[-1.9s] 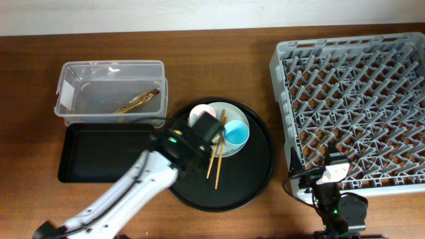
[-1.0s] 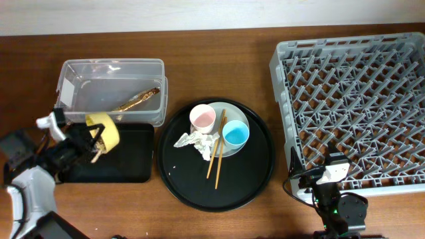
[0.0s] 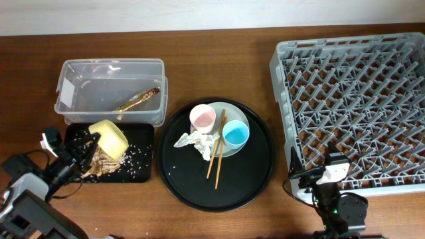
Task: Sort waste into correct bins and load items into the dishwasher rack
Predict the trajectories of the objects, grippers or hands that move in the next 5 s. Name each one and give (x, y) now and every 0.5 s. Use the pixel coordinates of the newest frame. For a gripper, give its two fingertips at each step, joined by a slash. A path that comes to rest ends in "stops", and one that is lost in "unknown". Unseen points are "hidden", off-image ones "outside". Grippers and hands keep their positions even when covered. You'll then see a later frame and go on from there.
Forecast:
yellow bowl: (110, 139) (118, 137) (139, 145) (172, 166) (183, 171) stops
crumpled white napkin: (198, 143) (198, 143) (198, 143) (198, 143) (198, 143) (198, 143) hidden hidden hidden hidden (173, 116)
pink cup: (203, 118) (203, 118) (203, 118) (203, 118) (204, 118) (205, 117) (205, 117) (205, 117) (208, 118) (212, 121) (212, 121)
blue cup: (236, 133) (236, 133) (236, 133) (236, 134) (236, 134) (236, 135) (236, 135) (236, 135) (237, 137) (240, 145) (240, 145)
light grey plate: (220, 129) (220, 129) (220, 129) (220, 129) (221, 130) (222, 130) (222, 130) (222, 130) (223, 131) (226, 137) (226, 137)
robot's left gripper: (98, 134)/(98, 134) (99, 134)/(99, 134) (140, 132)/(140, 132) (183, 164)/(183, 164) (198, 176)/(202, 176) (193, 146)/(214, 151) (187, 135)/(216, 147) (187, 133)/(213, 143) (193, 141)/(210, 148) (198, 141)/(198, 141) (179, 132)/(179, 132)

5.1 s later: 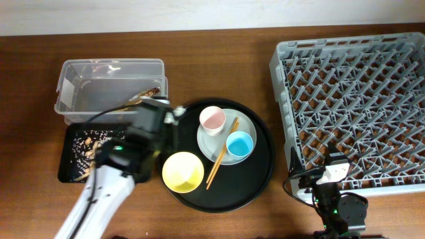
crumpled white napkin: (173, 116) hidden (127, 75) (132, 89) (135, 96) (135, 96) (135, 96) hidden hidden hidden hidden
pink cup: (212, 121) (212, 121) (212, 121) (212, 121) (212, 121) (213, 121) (212, 122) (213, 110) (217, 103) (229, 118) (242, 133)
robot's left gripper: (164, 131)/(164, 131) (120, 111)/(120, 111) (128, 86)/(137, 83) (133, 99)/(148, 94) (183, 110)/(195, 109) (194, 112)/(207, 111) (199, 121)/(202, 121) (200, 117)/(200, 117) (201, 101)/(201, 101) (217, 118)/(217, 118) (225, 123)/(225, 123)
robot's right gripper: (293, 148)/(327, 143) (293, 148)/(327, 143) (293, 148)/(327, 143) (293, 148)/(327, 143) (293, 148)/(327, 143) (293, 148)/(327, 143) (293, 148)/(327, 143) (296, 149)/(331, 144) (288, 170)/(319, 150) (268, 184)/(280, 153) (263, 162)/(265, 135)

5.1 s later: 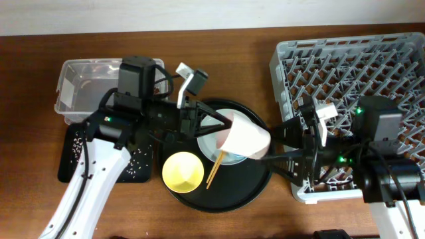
pink cup: (244, 136) (245, 135) (246, 134) (261, 111) (276, 89) (292, 70) (306, 74) (303, 80) (302, 81) stops
robot's left gripper: (229, 125)/(229, 125) (236, 128)/(236, 128) (234, 126)/(234, 126) (232, 120)/(235, 125) (189, 90)/(218, 99) (184, 89)/(214, 97) stops
robot's right gripper: (263, 160)/(264, 134) (253, 161)/(251, 139) (251, 152)/(250, 133) (249, 139)/(251, 121) (250, 109)/(260, 102) (289, 74)/(308, 74) (300, 81)/(317, 83) (290, 86)/(320, 89) (301, 87)/(335, 89) (315, 70)/(315, 70) (302, 77)/(302, 77)

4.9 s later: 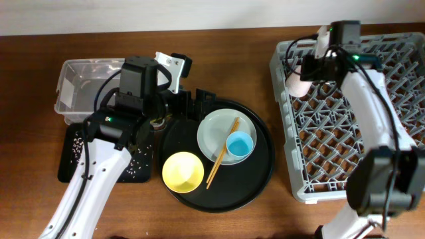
blue cup: (240, 145) (240, 145) (240, 145) (240, 145) (240, 145) (238, 145) (236, 138) (241, 120) (235, 118) (238, 122) (238, 122)
robot's left gripper: (184, 89)/(214, 97) (184, 89)/(214, 97) (184, 89)/(214, 97) (203, 111)/(222, 115) (219, 137)/(235, 142) (225, 141)/(227, 142) (228, 137)/(228, 137) (228, 117)/(228, 117) (226, 113)/(226, 113) (231, 116)/(231, 116) (231, 116)/(231, 116)
robot's right gripper: (306, 70)/(306, 70) (302, 81)/(305, 81) (325, 109)/(327, 109) (323, 120)/(325, 120) (325, 133)/(328, 133) (324, 137)/(326, 137) (309, 136)/(340, 139) (292, 134)/(323, 134) (270, 132)/(276, 116) (252, 143)/(251, 124) (251, 141)/(251, 124)

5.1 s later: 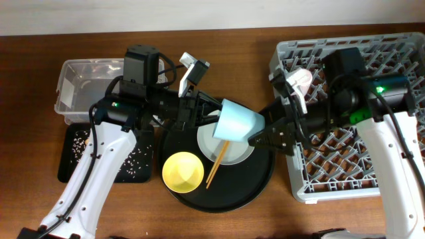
blue cup: (238, 122) (235, 121) (232, 121) (229, 120) (258, 118) (287, 116) (310, 115) (307, 118) (307, 119) (306, 122) (306, 122)
robot's left gripper: (231, 116)/(231, 116) (231, 116)/(231, 116) (225, 120)/(225, 120) (224, 120)/(224, 120) (204, 103)/(216, 116) (189, 99)/(210, 110) (174, 95)/(201, 106) stops
robot's right gripper: (250, 142)/(249, 124) (243, 140)/(243, 125) (239, 134)/(238, 120) (237, 129)/(237, 114) (245, 117)/(254, 106) (297, 111)/(317, 108) (307, 115)/(326, 116) (301, 118)/(318, 119) (299, 118)/(319, 120) (297, 119)/(321, 120) (302, 113)/(302, 113)

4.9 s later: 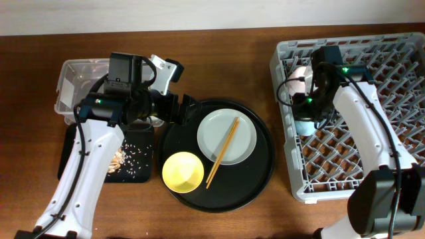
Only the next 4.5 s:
wooden chopstick: (222, 155) (222, 155) (222, 155) (222, 155) (222, 155) (222, 155) (233, 157) (230, 156) (224, 155) (224, 155)
robot's left gripper: (174, 95)/(201, 106) (174, 95)/(201, 106) (174, 95)/(200, 106) (174, 95)/(200, 106) (114, 82)/(148, 84) (109, 81)/(143, 83) stops
robot's right gripper: (301, 117)/(301, 117) (303, 113)/(303, 113) (298, 113)/(308, 114) (249, 132)/(261, 131) (207, 155)/(232, 152) (213, 150)/(213, 150) (231, 160)/(231, 160) (230, 142)/(244, 143) (230, 145)/(238, 146) (222, 149)/(230, 150)

